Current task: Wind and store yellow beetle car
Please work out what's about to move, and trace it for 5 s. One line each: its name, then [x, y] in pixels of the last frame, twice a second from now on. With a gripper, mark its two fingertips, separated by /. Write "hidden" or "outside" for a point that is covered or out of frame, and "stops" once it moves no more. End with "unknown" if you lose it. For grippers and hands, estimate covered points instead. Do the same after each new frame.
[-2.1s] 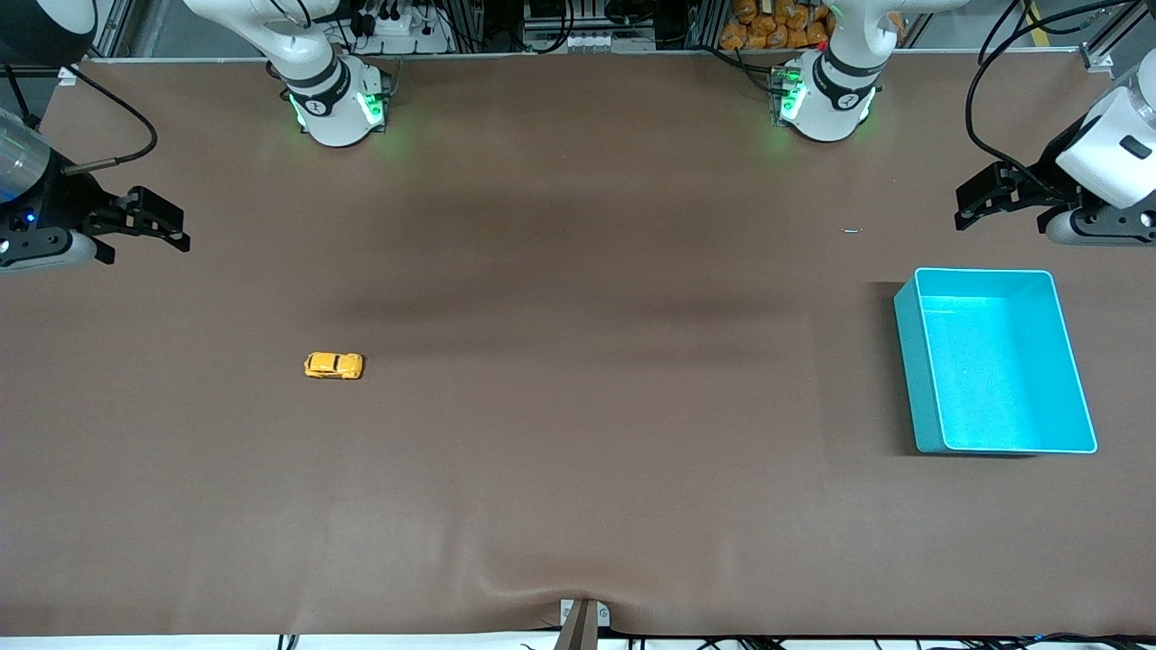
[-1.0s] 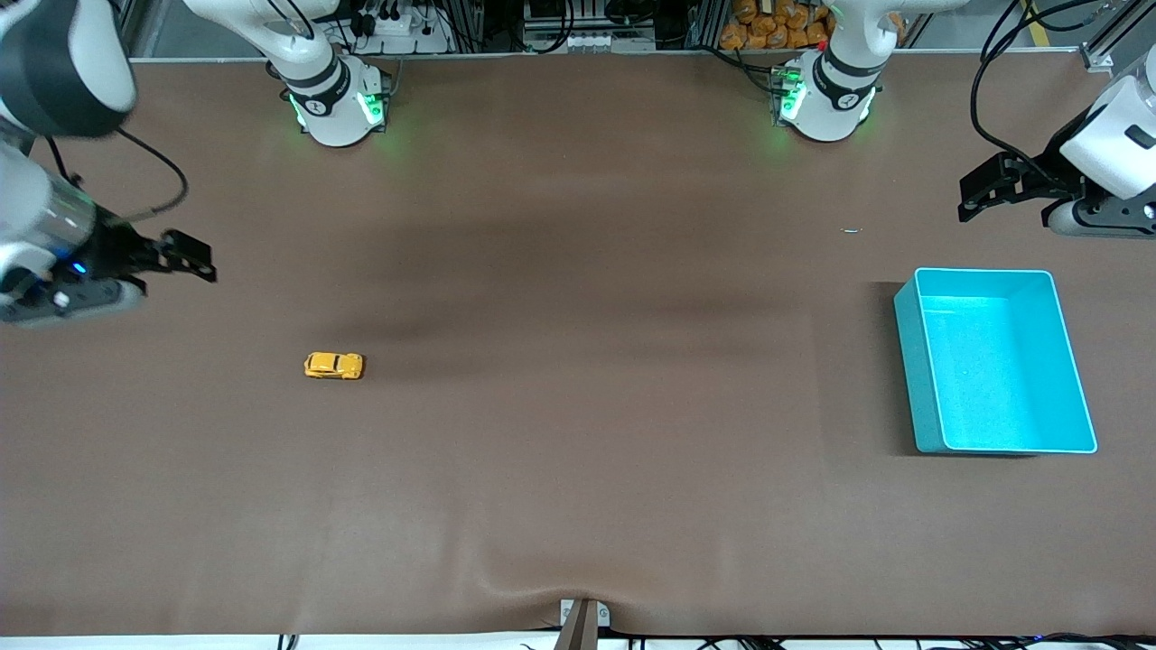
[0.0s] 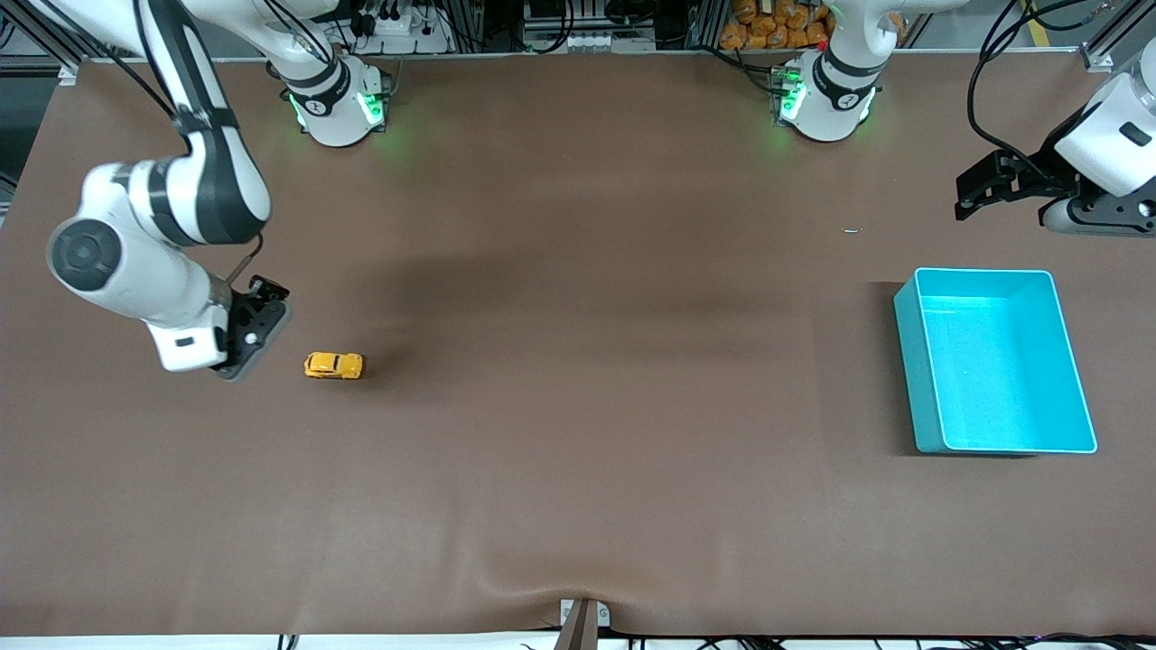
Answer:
yellow toy beetle car: [334, 365] [334, 365] [334, 365] [334, 365] [334, 366] [335, 368] [337, 367] [330, 367] [310, 367] [287, 366] [260, 365]
robot's left gripper: [961, 214]/[1037, 219] [966, 215]/[1042, 219] [969, 218]/[1045, 221] [964, 233]/[1039, 234] [946, 250]/[1016, 248] [922, 247]/[993, 248] [920, 247]/[992, 249] [900, 254]/[970, 258] [892, 254]/[962, 259] [894, 256]/[965, 260] [886, 259]/[956, 263]
robot's right gripper: [250, 358]/[284, 313] [291, 373]/[309, 326] [320, 380]/[325, 336] [324, 383]/[328, 343] [325, 385]/[328, 352] [327, 379]/[329, 355] [330, 377]/[331, 356] [324, 377]/[325, 356] [302, 377]/[304, 355] [281, 376]/[283, 355] [251, 375]/[254, 354]

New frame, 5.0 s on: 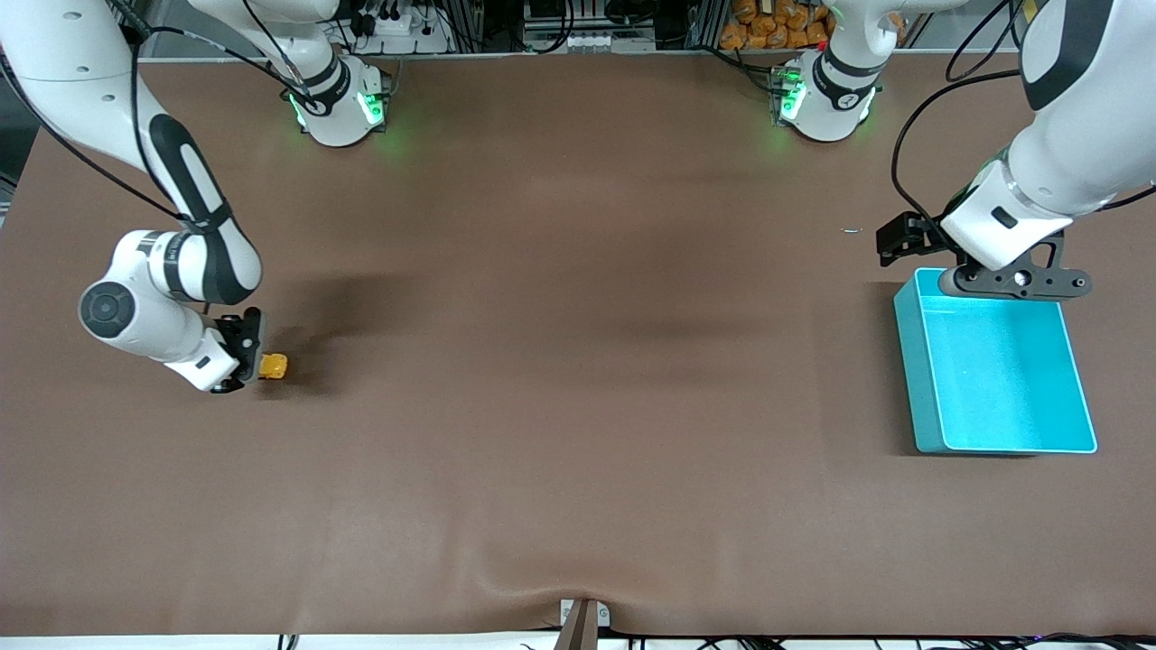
yellow toy beetle car: [258, 365] [257, 365] [306, 370] [355, 376] [594, 386] [782, 385] [860, 376] stops
robot's left gripper: [885, 260]/[955, 263] [884, 263]/[953, 263] [886, 264]/[955, 263] [885, 264]/[954, 263] [885, 264]/[954, 262] [885, 265]/[954, 262] [885, 265]/[954, 262] [862, 287]/[920, 268] [845, 312]/[888, 279] [865, 342]/[894, 300] [866, 367]/[880, 322]
robot's right gripper: [249, 375]/[252, 353] [214, 373]/[217, 351] [208, 374]/[214, 345] [191, 379]/[198, 334] [186, 379]/[195, 334] [168, 381]/[184, 333] [121, 395]/[149, 342] [100, 376]/[149, 331] [82, 351]/[146, 326] [25, 289]/[100, 277] [44, 279]/[115, 275]

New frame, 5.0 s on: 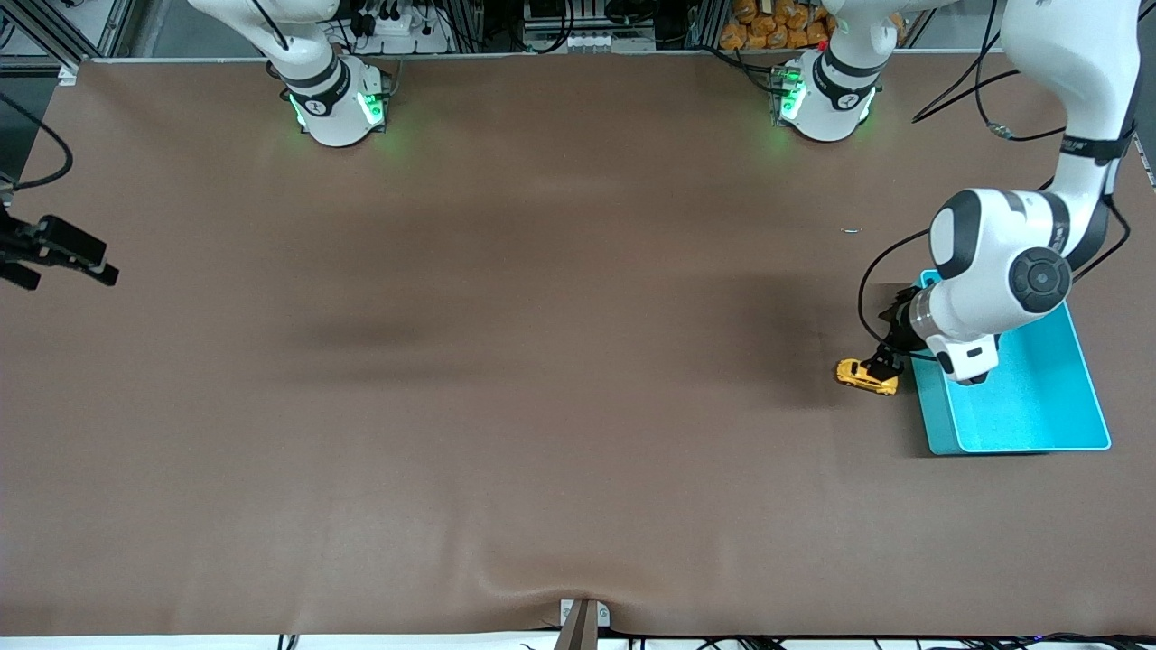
yellow toy beetle car: [867, 376] [867, 376] [867, 376] [867, 376] [865, 377] [871, 388] [902, 384] [937, 376] [973, 368] [1005, 353] [1014, 349]
robot's left gripper: [866, 365]/[882, 320] [865, 387]/[870, 341] [873, 394]/[877, 348] [866, 395]/[870, 351] [861, 391]/[862, 366] [864, 401]/[866, 378] [894, 403]/[902, 380] [927, 391]/[941, 371] [956, 374]/[976, 358] [989, 354]/[1012, 341] [1008, 352]/[1033, 345]
robot's right gripper: [41, 283]/[113, 279] [58, 253]/[129, 249] [74, 252]/[147, 246] stops

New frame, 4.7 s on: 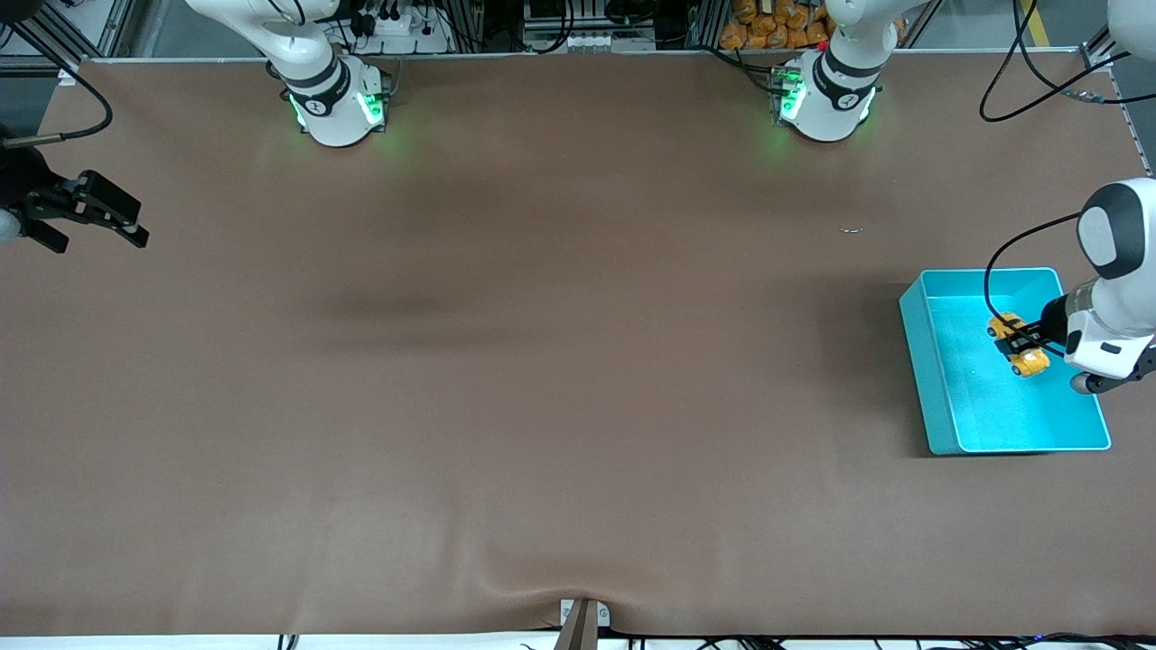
yellow toy beetle car: [1019, 345] [1010, 353] [1001, 360] [993, 365] stops
robot's left gripper: [1001, 347]/[1025, 336] [1007, 359]/[1032, 354] [990, 360]/[1014, 358] [975, 361]/[998, 360] [970, 362]/[1001, 360] [973, 369]/[1021, 367] [1008, 379]/[1065, 378] [1040, 352]/[1103, 349] [1023, 327]/[1089, 326] [1015, 275]/[1087, 276] [948, 220]/[1018, 220]

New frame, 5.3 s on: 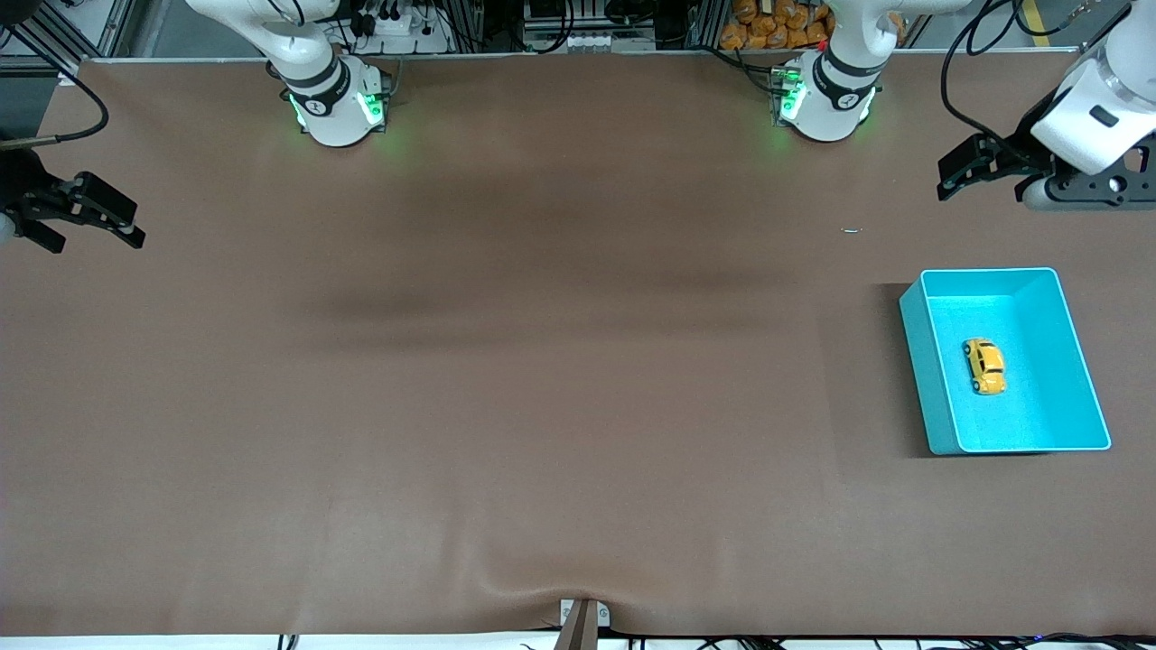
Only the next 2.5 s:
robot's left gripper: [943, 194]/[1014, 195] [954, 197]/[1028, 204] [953, 207]/[1028, 214] [994, 205]/[1070, 210] [979, 196]/[1053, 204] [966, 192]/[1039, 200]

